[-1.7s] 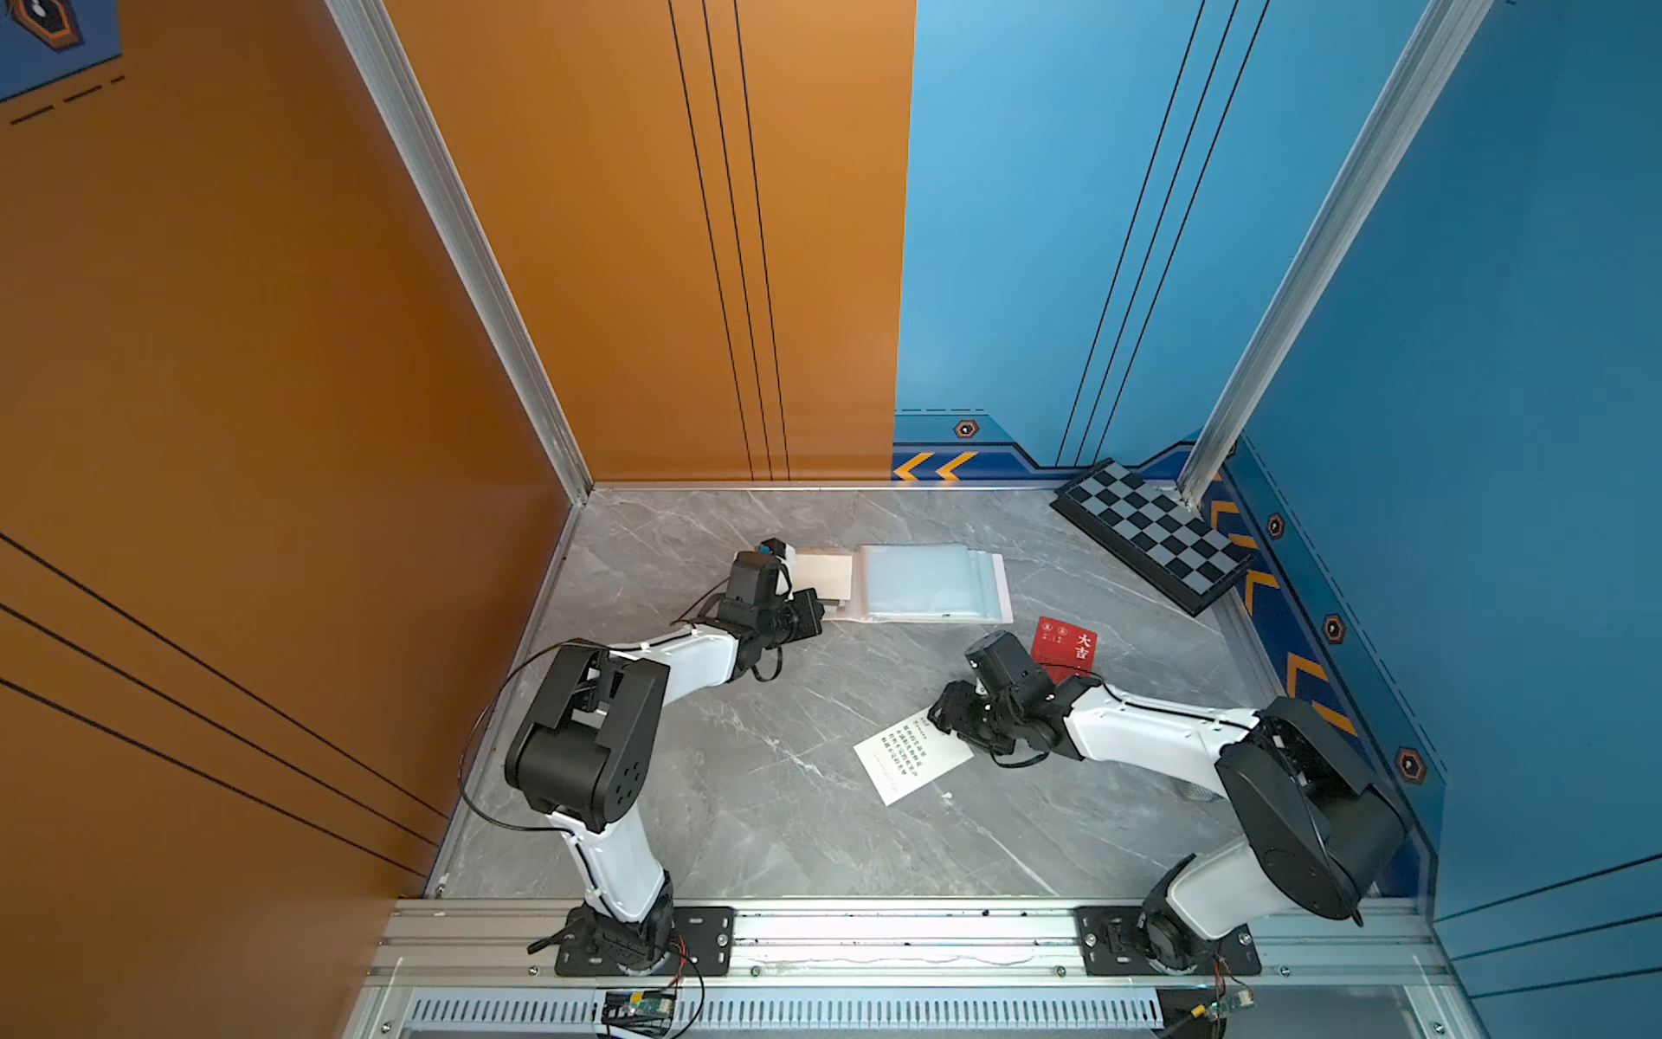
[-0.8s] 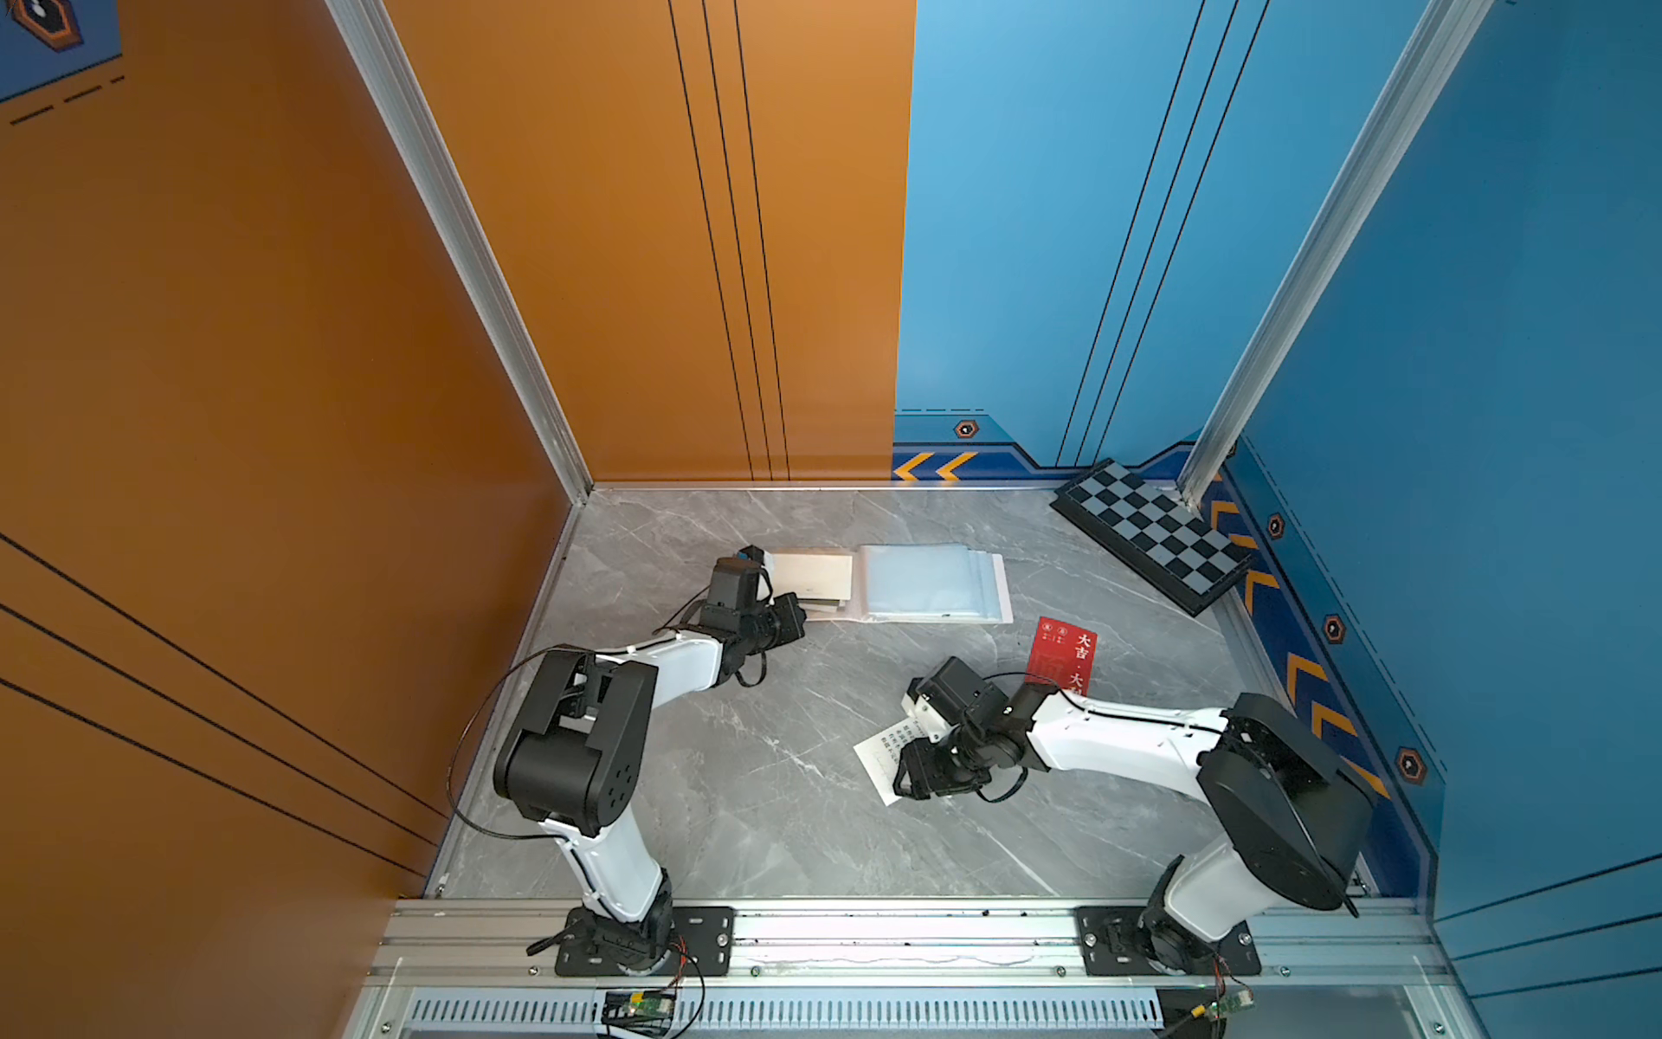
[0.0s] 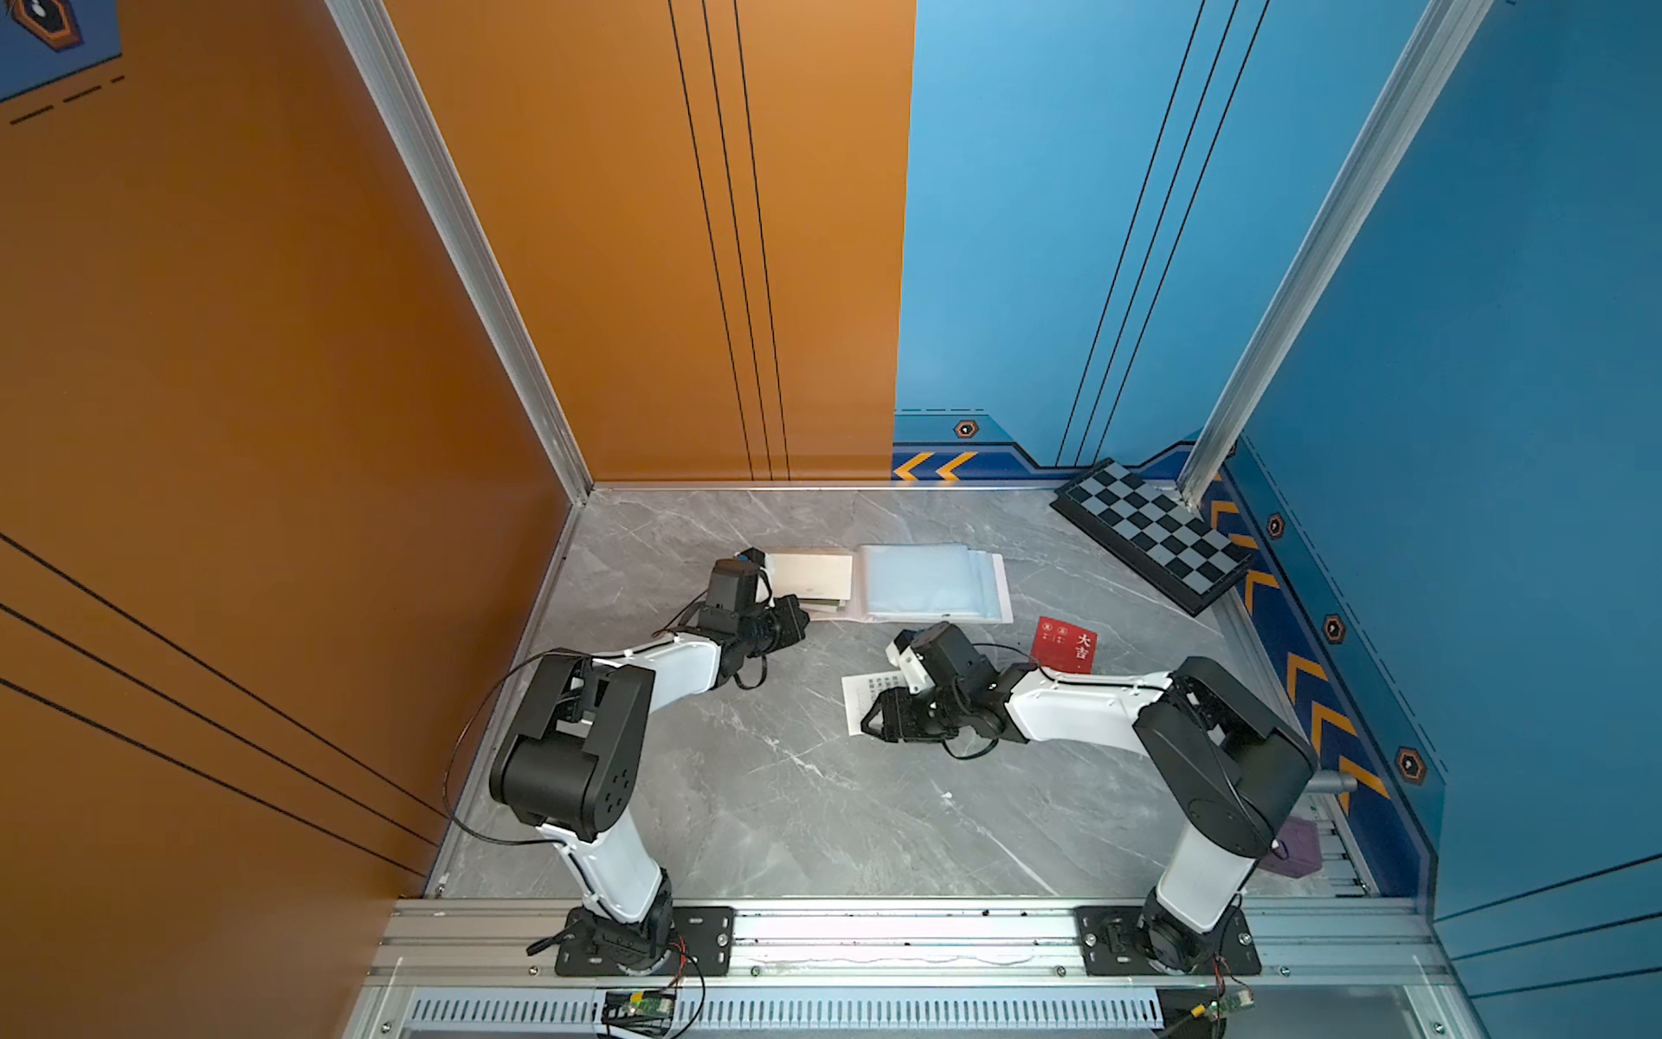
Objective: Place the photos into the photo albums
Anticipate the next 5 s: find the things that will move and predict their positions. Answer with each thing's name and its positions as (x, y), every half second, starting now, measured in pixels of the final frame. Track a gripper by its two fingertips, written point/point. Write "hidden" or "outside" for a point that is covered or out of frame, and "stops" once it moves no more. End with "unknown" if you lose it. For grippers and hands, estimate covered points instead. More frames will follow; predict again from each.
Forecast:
left gripper: (810, 616)/(805, 636) (815, 642)/(808, 657) (837, 675)/(832, 688) (848, 687)/(843, 699) stops
right gripper: (862, 720)/(870, 735) (904, 657)/(925, 675) (927, 663)/(946, 682) (932, 675)/(953, 694) (928, 675)/(950, 694) (920, 675)/(943, 694) (917, 675)/(940, 694) (918, 673)/(941, 691) (922, 666)/(941, 683) (921, 661)/(936, 673) (920, 655)/(930, 663)

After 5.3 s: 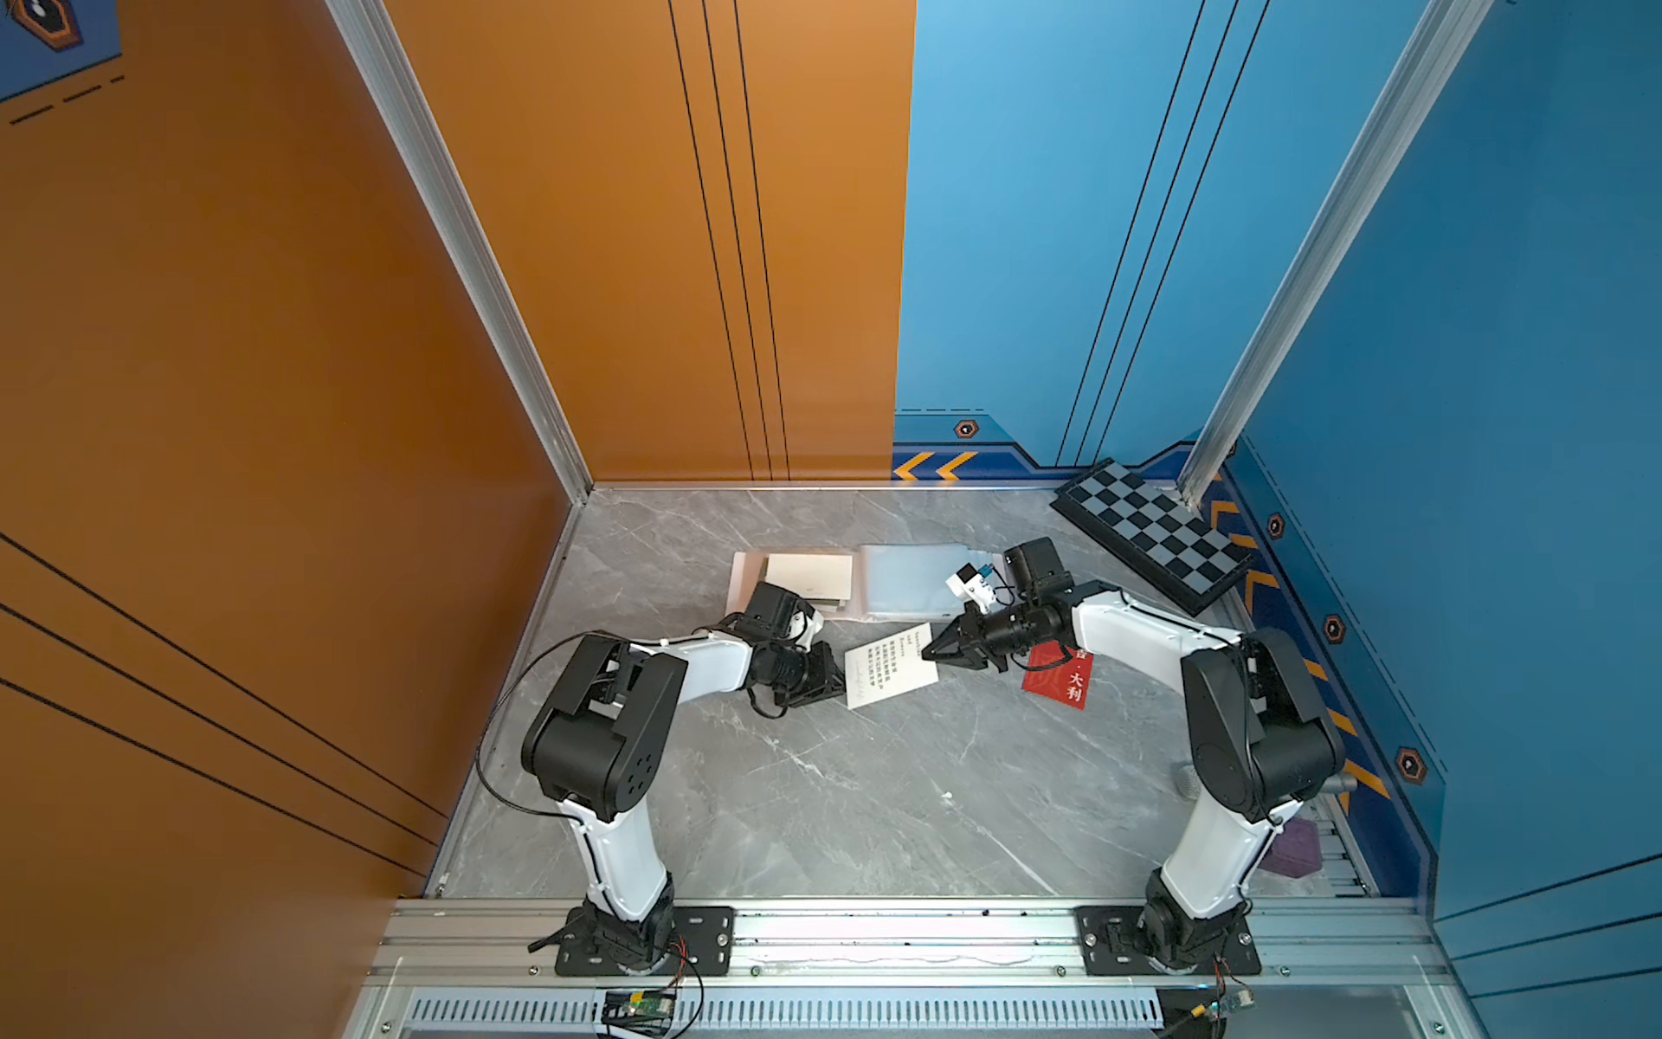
white card with printed text: (891, 665) (894, 636) (903, 587) (916, 518) (909, 526) (898, 546) (892, 557) (887, 561) (882, 561) (877, 570) (873, 577)
left gripper: (849, 683)/(844, 696) (825, 664)/(817, 674) (799, 634)/(791, 644) (789, 578)/(781, 591) (779, 560)/(772, 570) (754, 566)/(747, 576) (749, 575)/(741, 585) (754, 577)/(746, 587) stops
right gripper: (919, 652)/(927, 657) (925, 623)/(930, 629) (932, 580)/(937, 585) (946, 515)/(952, 520) (935, 521)/(941, 526) (924, 539)/(930, 545) (918, 550)/(924, 555) (913, 555)/(918, 561) (905, 555)/(910, 561) (898, 565)/(903, 570) (896, 571)/(901, 577)

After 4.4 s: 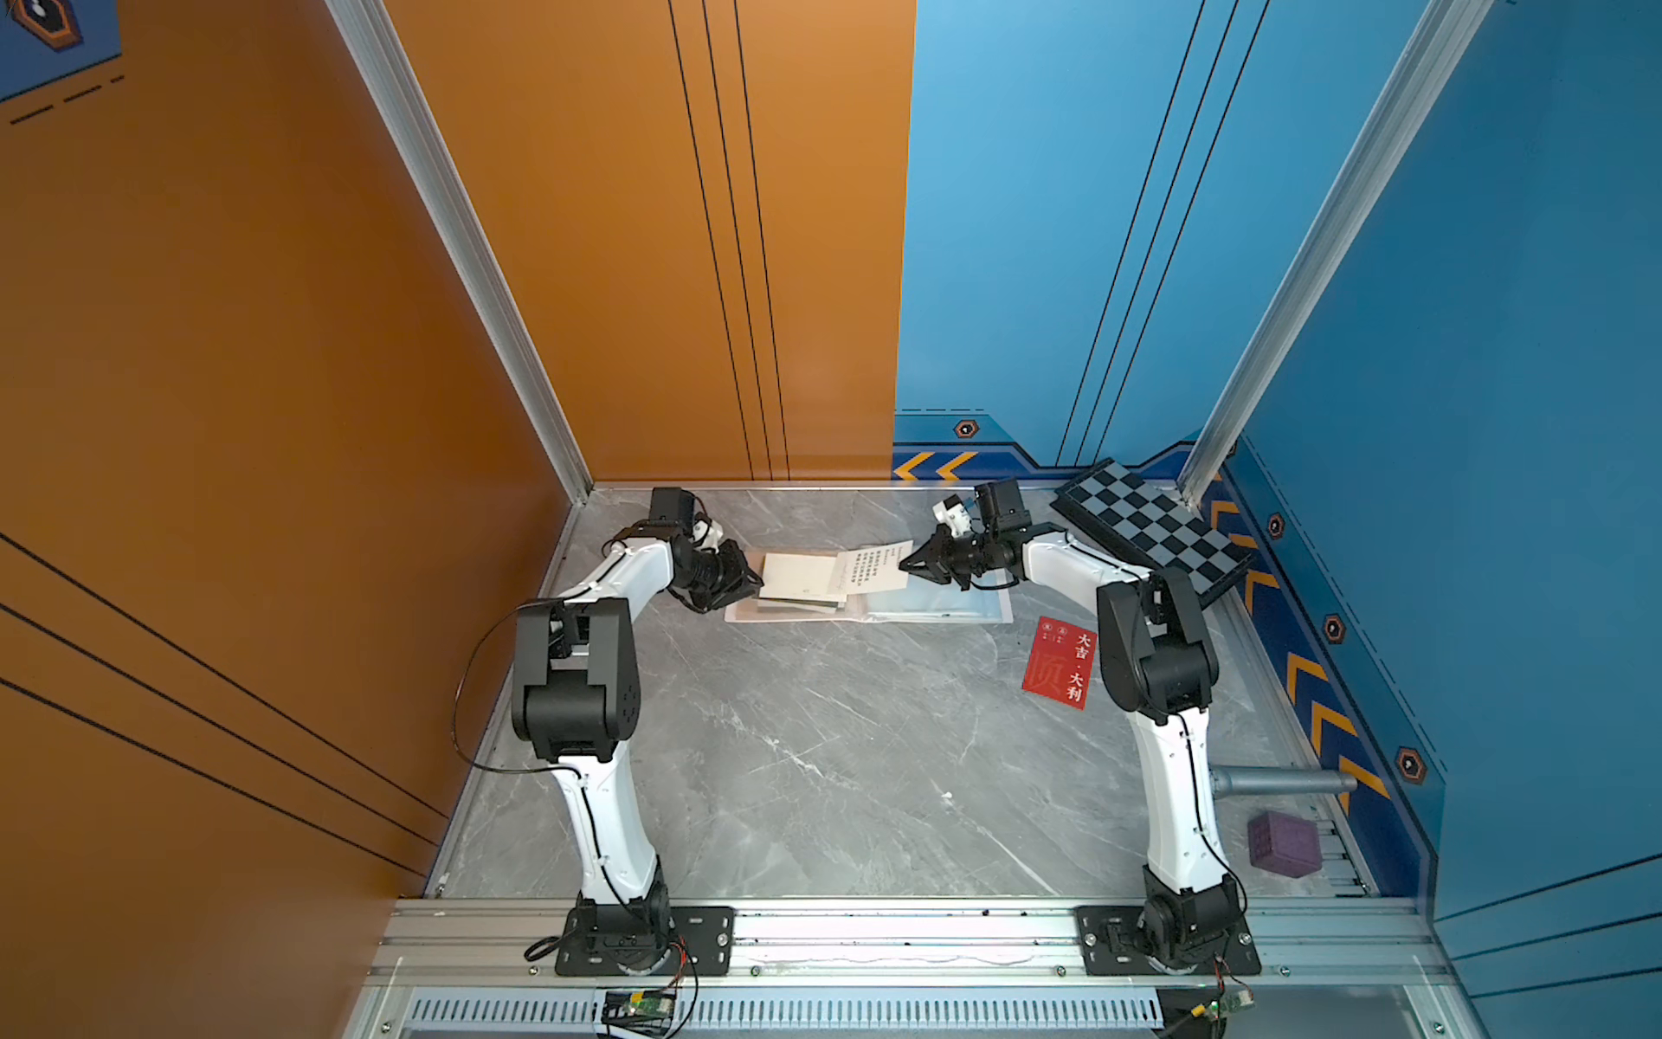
white card with printed text: (878, 569) (873, 575) (846, 581) (818, 582) stops
left gripper: (764, 582)/(756, 592) (764, 582)/(756, 592) (766, 582)/(758, 592) (770, 582)/(762, 592) (773, 583)/(765, 592) (774, 584)/(766, 592) (783, 587)/(775, 595) (798, 590)/(790, 600) (812, 594)/(805, 604) stops
right gripper: (898, 564)/(904, 569) (896, 570)/(902, 575) (875, 576)/(880, 581) (849, 580)/(854, 585) (840, 579)/(850, 589) (852, 572)/(865, 583) (912, 584)/(925, 597) (1001, 610)/(1012, 625) (1089, 636)/(1099, 654) (1082, 671)/(1096, 687) (1068, 667)/(1083, 682)

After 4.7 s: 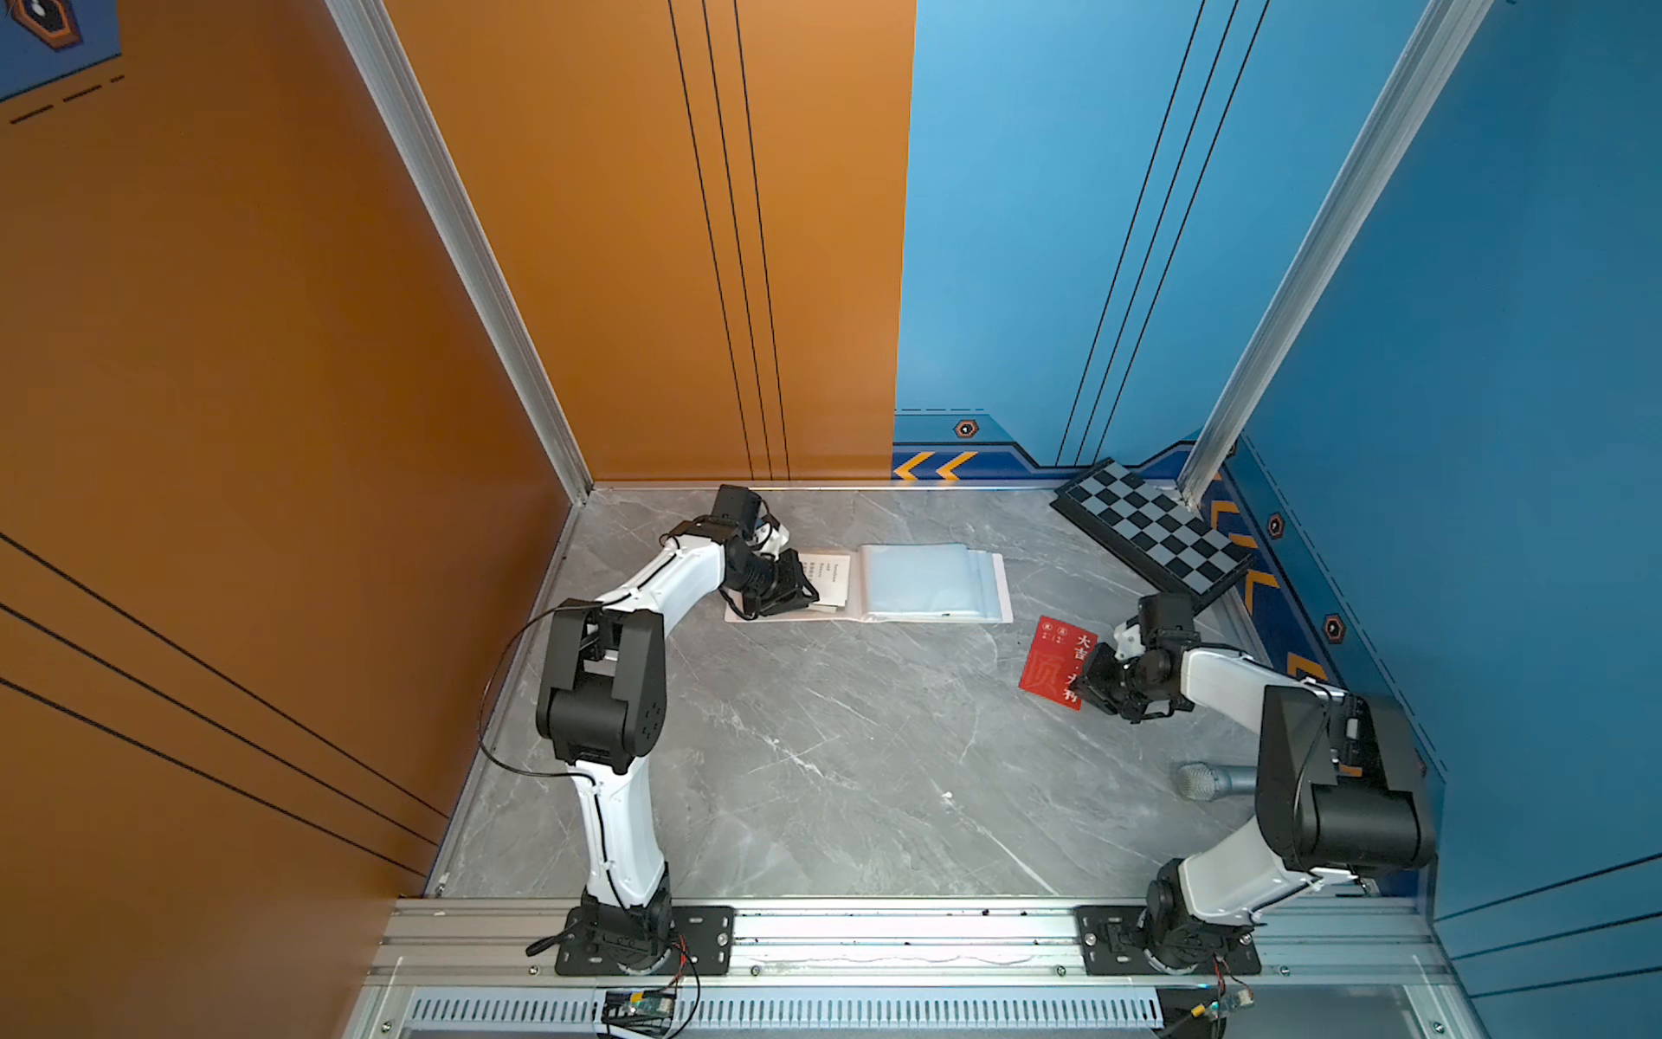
red card with characters: (1057, 660) (1050, 661) (1044, 662) (1039, 667) (1018, 675) (997, 675) (997, 675) (997, 675) (995, 675) (995, 670) (995, 662)
left gripper: (821, 595)/(813, 605) (823, 595)/(814, 606) (825, 595)/(815, 607) (826, 595)/(818, 608) (837, 598)/(829, 609) (858, 607)/(850, 620) (901, 638)/(893, 651) (940, 652)/(932, 663) (959, 655)/(951, 666) stops
right gripper: (1070, 686)/(1085, 701) (1067, 654)/(1082, 670) (1063, 623)/(1079, 639) (1071, 629)/(1087, 645) (1063, 670)/(1081, 685) (1053, 677)/(1071, 694) (1046, 675)/(1064, 693) (1039, 670)/(1057, 688) (1031, 666)/(1051, 684) (1029, 656)/(1048, 675) (1031, 643)/(1046, 661)

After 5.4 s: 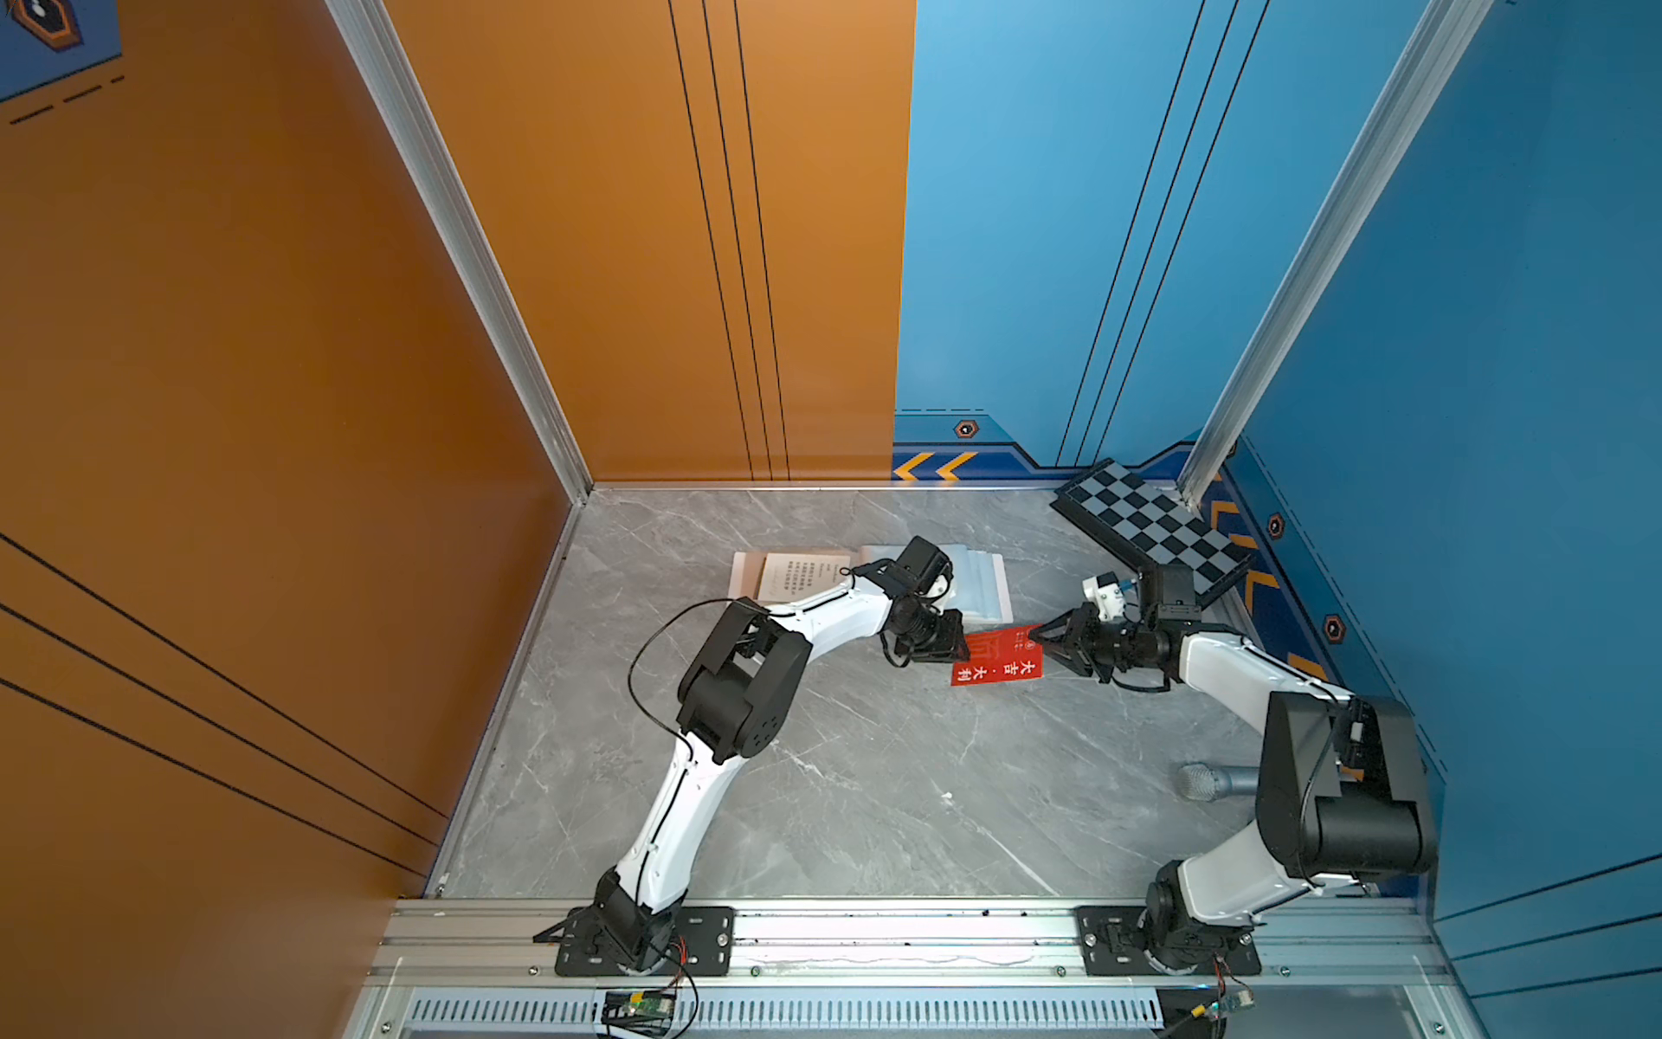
red card with characters: (997, 657) (997, 652) (970, 591) (945, 548) (929, 536) (924, 539) (922, 541) (920, 543) (905, 563) (850, 561) (811, 559)
left gripper: (969, 652)/(961, 662) (969, 655)/(961, 665) (921, 612)/(912, 624) (886, 580)/(877, 592) (872, 552)/(863, 566) (870, 533)/(861, 549) (876, 534)/(870, 545) (882, 535)/(879, 541) (870, 561)/(867, 566) (823, 555)/(821, 560) (791, 551)/(788, 556)
right gripper: (1028, 634)/(1044, 649) (1031, 636)/(1039, 642) (1009, 579)/(1015, 584) (988, 540)/(993, 545) (973, 531)/(978, 536) (967, 534)/(972, 539) (964, 537)/(969, 542) (961, 540)/(967, 545) (952, 562)/(962, 575) (969, 573)/(978, 586) (983, 583)/(991, 596)

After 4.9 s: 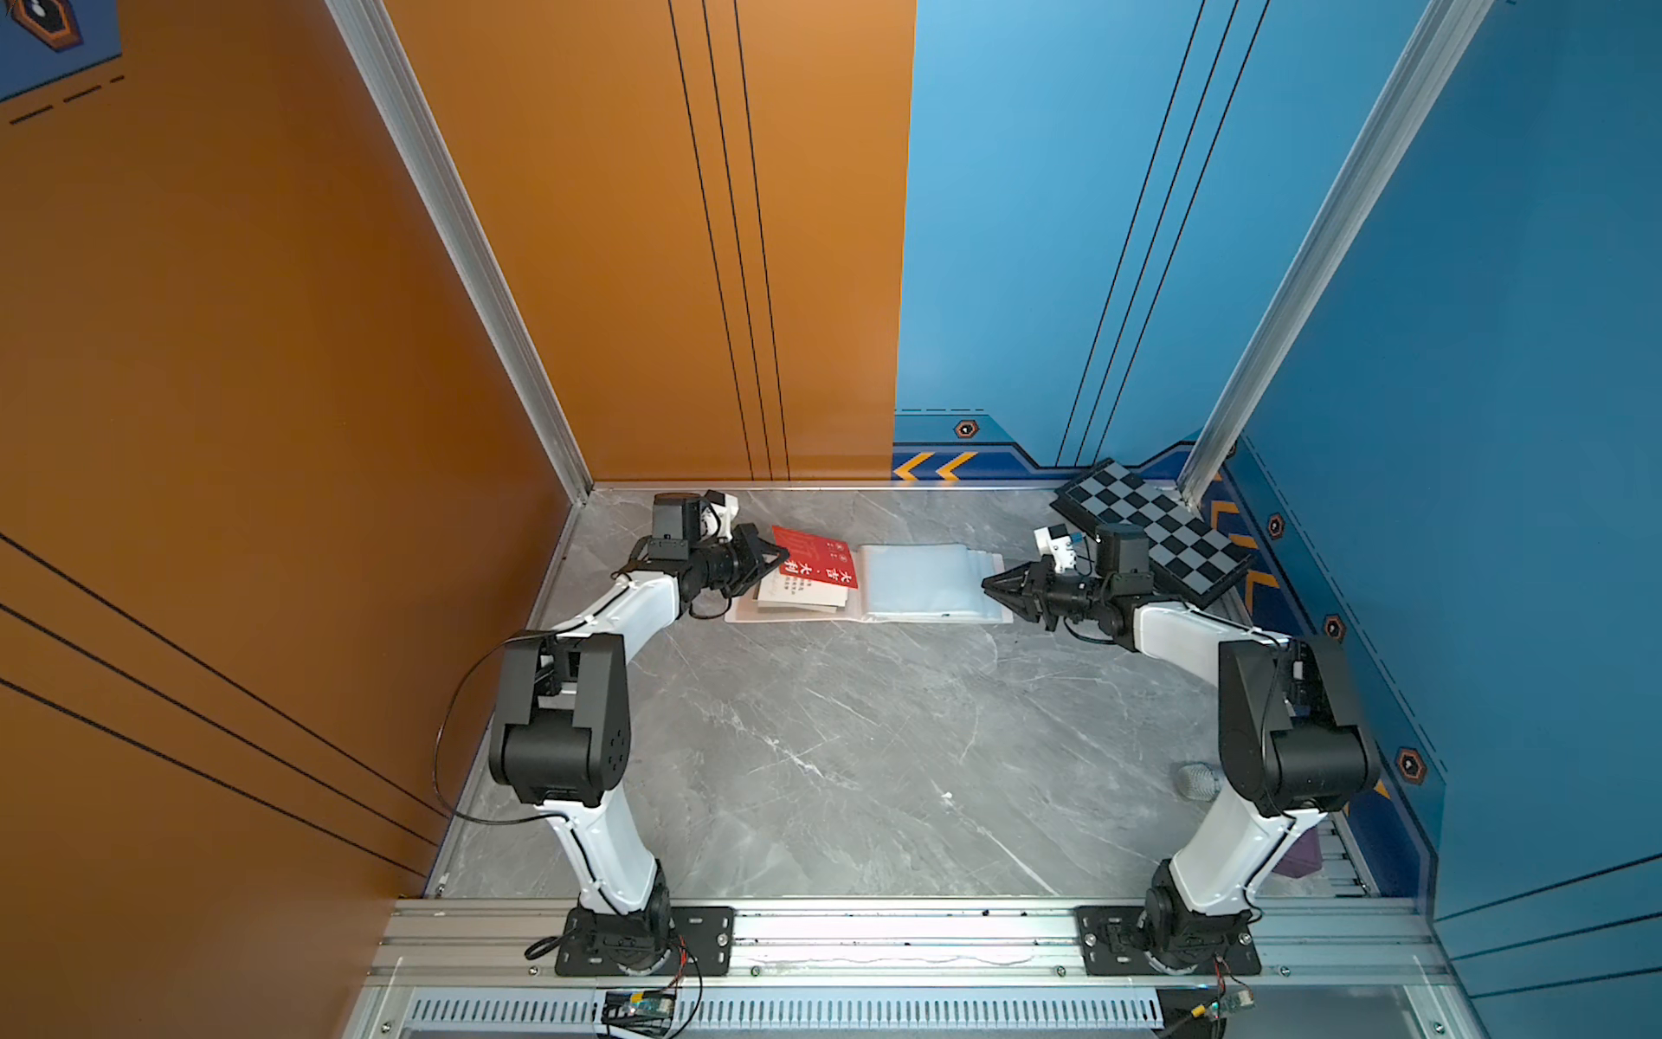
red card with characters: (810, 558) (815, 561) (820, 563) (813, 562) (813, 554) (820, 559) (826, 563) (838, 570) (852, 577) (866, 576) (882, 574)
left gripper: (789, 551)/(787, 556) (794, 553)/(792, 558) (799, 555)/(796, 561) (794, 557)/(791, 562) (794, 549)/(792, 554) (802, 552)/(799, 557) (807, 556)/(804, 562) (814, 566)/(811, 571) (829, 575)/(826, 580) (845, 572)/(842, 577) (861, 569)/(859, 574)

